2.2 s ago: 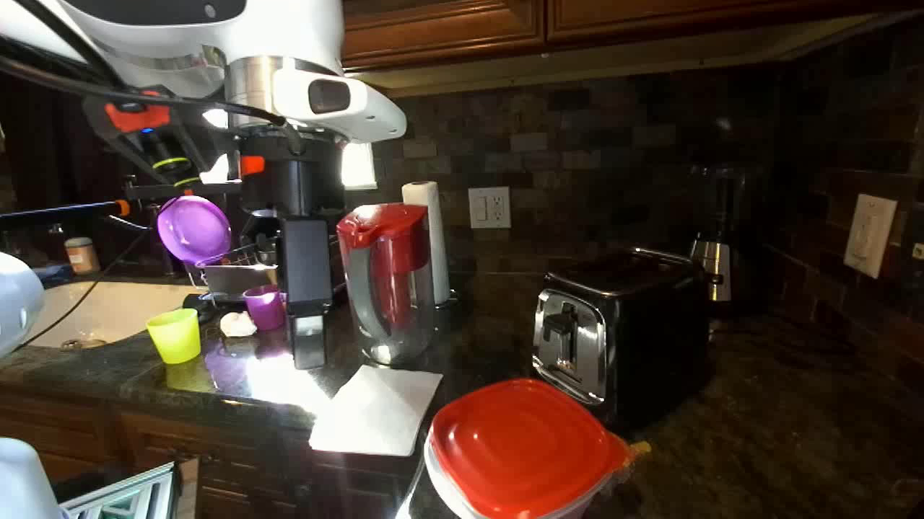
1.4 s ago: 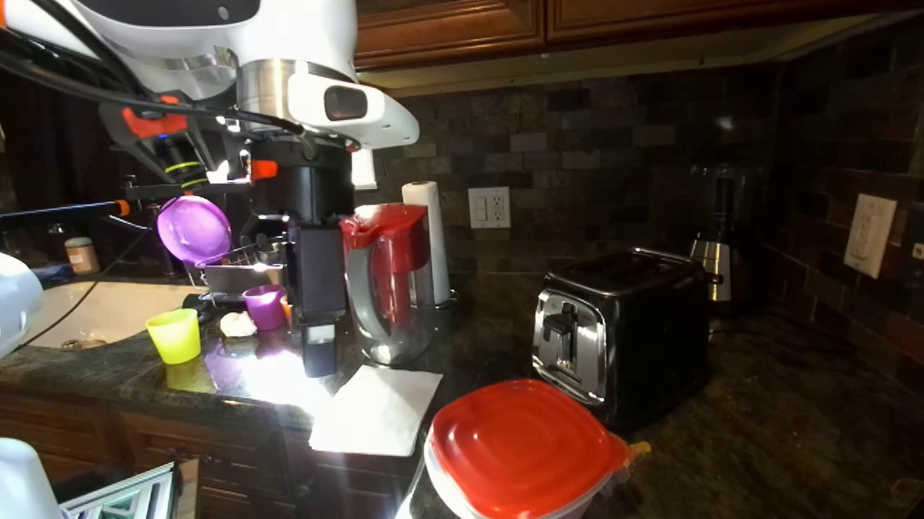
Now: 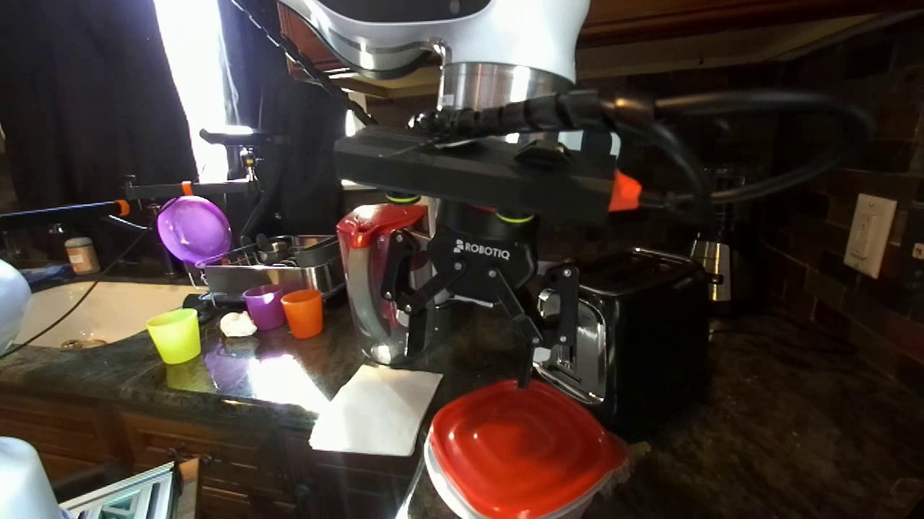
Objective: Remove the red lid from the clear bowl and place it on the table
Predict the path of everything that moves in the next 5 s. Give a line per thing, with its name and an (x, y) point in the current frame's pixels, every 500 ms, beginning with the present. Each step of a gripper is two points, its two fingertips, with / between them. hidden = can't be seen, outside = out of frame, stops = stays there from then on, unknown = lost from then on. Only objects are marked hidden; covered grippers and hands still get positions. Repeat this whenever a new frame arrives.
gripper: (519, 386)/(418, 357) (525, 386)/(423, 358) (566, 396)/(462, 366) (611, 424)/(508, 389) (633, 450)/(533, 408) (637, 469)/(543, 419) (634, 468)/(549, 416) (637, 474)/(559, 425) (623, 474)/(578, 444) (613, 465)/(590, 450) (616, 463)/(594, 449)

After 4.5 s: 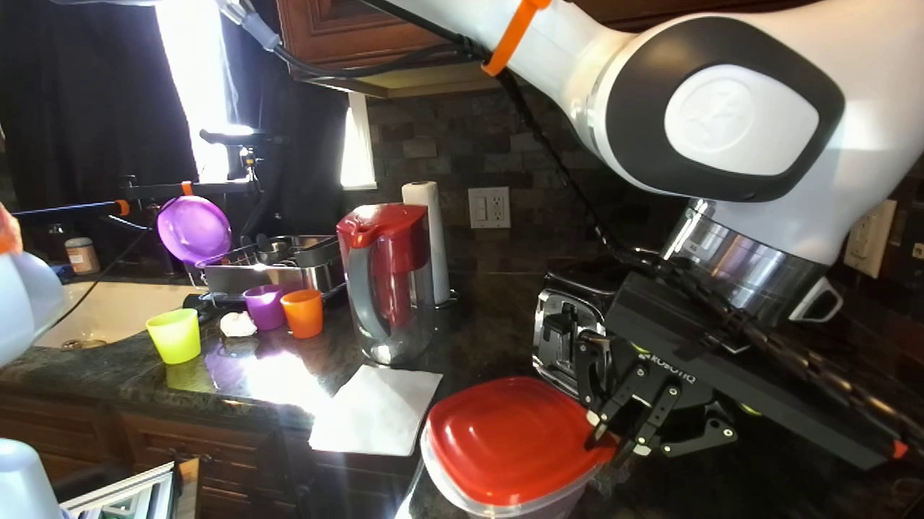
red plastic lid: (518, 440) (520, 440) (509, 426) (497, 411) (478, 380) (450, 335) (426, 291) (449, 309) (474, 378) (458, 398) (458, 398)
gripper: (613, 464)/(591, 450) (615, 463)/(594, 449) (591, 446)/(571, 431) (586, 428)/(567, 413) (570, 400)/(550, 385) (537, 345)/(518, 331) (517, 296)/(499, 283) (500, 289)/(486, 276) (504, 314)/(493, 302) (484, 317)/(475, 307) (485, 315)/(458, 287)

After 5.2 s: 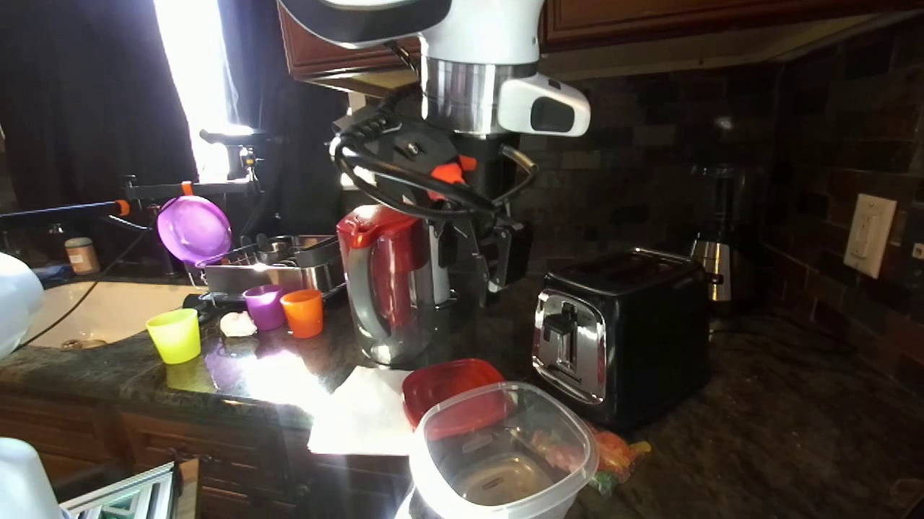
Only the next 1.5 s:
gripper: (488, 305)/(449, 270) (488, 271)/(436, 237) (477, 245)/(420, 218) (471, 241)/(414, 215)

